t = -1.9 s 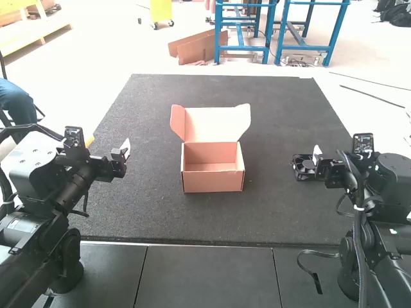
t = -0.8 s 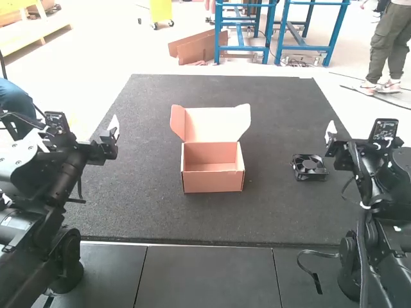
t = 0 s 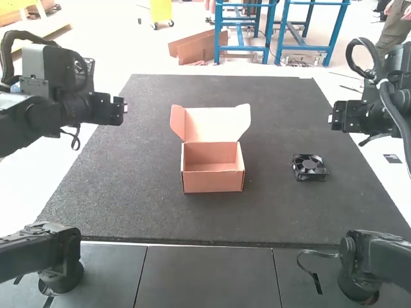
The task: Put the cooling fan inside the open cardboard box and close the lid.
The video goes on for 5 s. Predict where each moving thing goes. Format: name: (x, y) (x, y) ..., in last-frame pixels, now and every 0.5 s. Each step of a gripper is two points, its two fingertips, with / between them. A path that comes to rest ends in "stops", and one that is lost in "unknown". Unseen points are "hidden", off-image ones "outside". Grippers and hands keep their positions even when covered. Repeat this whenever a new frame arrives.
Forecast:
black cooling fan: (310, 167) (310, 167) (310, 167) (310, 167) (310, 167) (313, 167) (317, 168) (320, 128) (300, 123) (254, 126) (218, 127)
robot's left gripper: (91, 102)/(127, 103) (93, 103)/(129, 105) (97, 108)/(132, 108) (99, 108)/(134, 107) (100, 106)/(134, 106) (100, 106)/(134, 105) (99, 108)/(134, 108) (100, 112)/(134, 112) (101, 117)/(135, 118) (98, 120)/(132, 122) (94, 120)/(129, 122)
robot's right gripper: (334, 123)/(371, 123) (342, 143)/(378, 146) (329, 154)/(360, 158) (323, 159)/(352, 163) (322, 163)/(350, 166) (328, 168)/(338, 170) (331, 168)/(331, 168) (342, 127)/(342, 127) (322, 123)/(322, 123) (275, 125)/(275, 125) (236, 127)/(236, 127)

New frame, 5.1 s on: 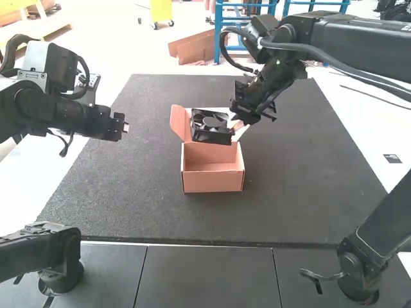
black cooling fan: (211, 127) (209, 132) (212, 147) (214, 162) (212, 169) stops
robot's left gripper: (94, 122)/(129, 124) (94, 123)/(129, 125) (94, 123)/(129, 125) (94, 117)/(129, 119) (95, 115)/(131, 117) (105, 117)/(138, 118) (121, 111)/(151, 112) (138, 110)/(166, 111) (144, 110)/(171, 110) (152, 110)/(178, 109) (159, 111)/(184, 110)
robot's right gripper: (231, 128)/(231, 128) (226, 131)/(226, 131) (228, 144)/(228, 144) (230, 155)/(230, 155) (216, 154)/(233, 157) (220, 99)/(246, 103) (237, 106)/(263, 104) (239, 95)/(264, 94) (237, 96)/(261, 97) (236, 103)/(256, 105) (240, 106)/(246, 107)

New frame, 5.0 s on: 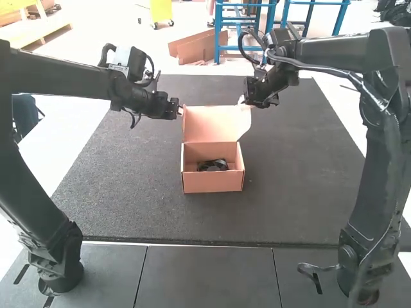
robot's left gripper: (159, 111)/(184, 110) (159, 111)/(184, 110) (159, 111)/(185, 110) (161, 111)/(187, 110) (161, 112)/(187, 111) (161, 113)/(187, 112) (168, 117)/(193, 117) (171, 119)/(197, 119) (167, 125)/(194, 125) (162, 129)/(189, 129) (156, 105)/(185, 104)
robot's right gripper: (240, 106)/(246, 107) (239, 109)/(244, 109) (241, 109)/(243, 109) (242, 109)/(244, 110) (244, 109)/(244, 109) (243, 109)/(243, 109) (242, 118)/(242, 118) (242, 129)/(242, 129) (240, 141)/(240, 141) (244, 154)/(244, 154) (241, 155)/(253, 155)

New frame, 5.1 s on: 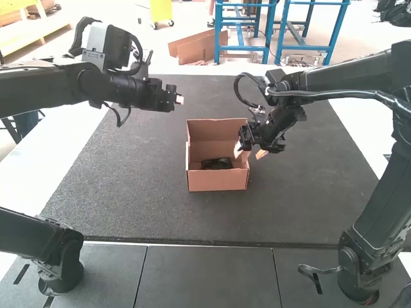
cardboard box with hinged lid: (218, 155) (218, 155) (218, 155) (218, 155) (218, 155) (218, 155) (218, 159) (217, 166) stops
robot's left gripper: (156, 98)/(185, 97) (170, 108)/(198, 109) (187, 107)/(215, 110) (188, 113)/(216, 117) (189, 107)/(218, 112) (189, 94)/(218, 99) (189, 115)/(216, 124) (191, 130)/(217, 140) (197, 148)/(222, 160) (187, 143)/(213, 154) (152, 40)/(186, 41)
robot's right gripper: (238, 155)/(256, 155) (240, 154)/(265, 152) (256, 100)/(282, 96) (291, 95)/(323, 92) (297, 114)/(329, 112) (295, 117)/(327, 116) (294, 112)/(326, 112) (293, 112)/(324, 112) (293, 113)/(324, 113) (291, 113)/(322, 114) (289, 92)/(319, 96)

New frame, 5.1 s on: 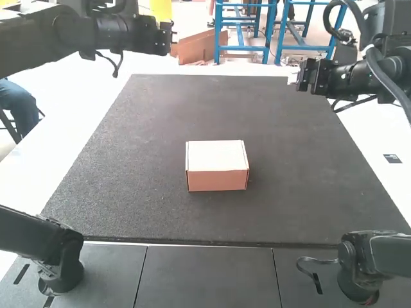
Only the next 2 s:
robot's left gripper: (145, 31)/(179, 32) (105, 36)/(142, 36) (86, 73)/(123, 75) (93, 105)/(128, 109) (97, 130)/(130, 132)
robot's right gripper: (291, 82)/(322, 85) (302, 85)/(335, 88) (316, 93)/(353, 91) (329, 97)/(373, 91) (312, 133)/(350, 127)

